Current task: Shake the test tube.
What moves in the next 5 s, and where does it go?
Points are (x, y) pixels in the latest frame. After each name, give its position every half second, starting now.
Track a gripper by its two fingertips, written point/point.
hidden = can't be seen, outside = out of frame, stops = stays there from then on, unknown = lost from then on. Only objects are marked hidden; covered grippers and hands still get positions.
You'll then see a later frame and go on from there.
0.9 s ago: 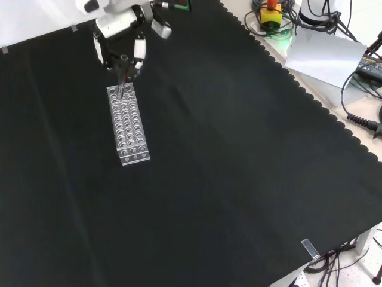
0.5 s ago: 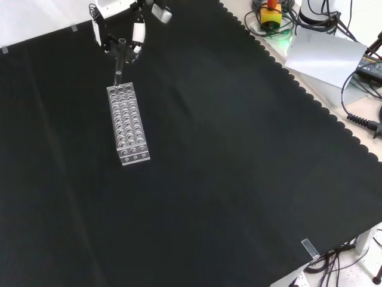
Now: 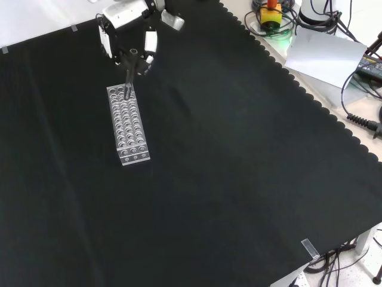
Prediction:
clear glass test tube: (130, 75) (139, 80) (127, 57) (121, 38) (122, 38) (133, 66) (142, 80) (131, 62) (118, 37) (119, 40) (134, 69)
black and white robot gripper: (128, 63)/(136, 66) (136, 67)/(145, 70) (125, 46)/(134, 48) (118, 28)/(127, 30) (119, 27)/(128, 30) (131, 54)/(139, 57) (140, 69)/(149, 71) (129, 52)/(137, 54) (115, 28)/(124, 29) (116, 30)/(125, 33) (130, 59)/(139, 60)

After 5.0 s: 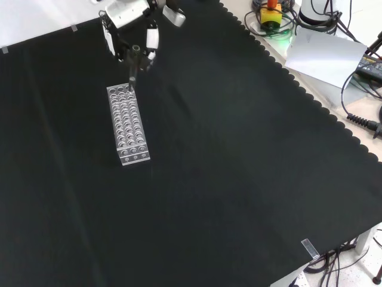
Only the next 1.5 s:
clear glass test tube: (134, 69) (149, 89) (138, 75) (119, 39)
black and white robot gripper: (130, 59)/(139, 60) (146, 77)/(155, 79) (135, 65)/(144, 67) (116, 30)/(125, 32)

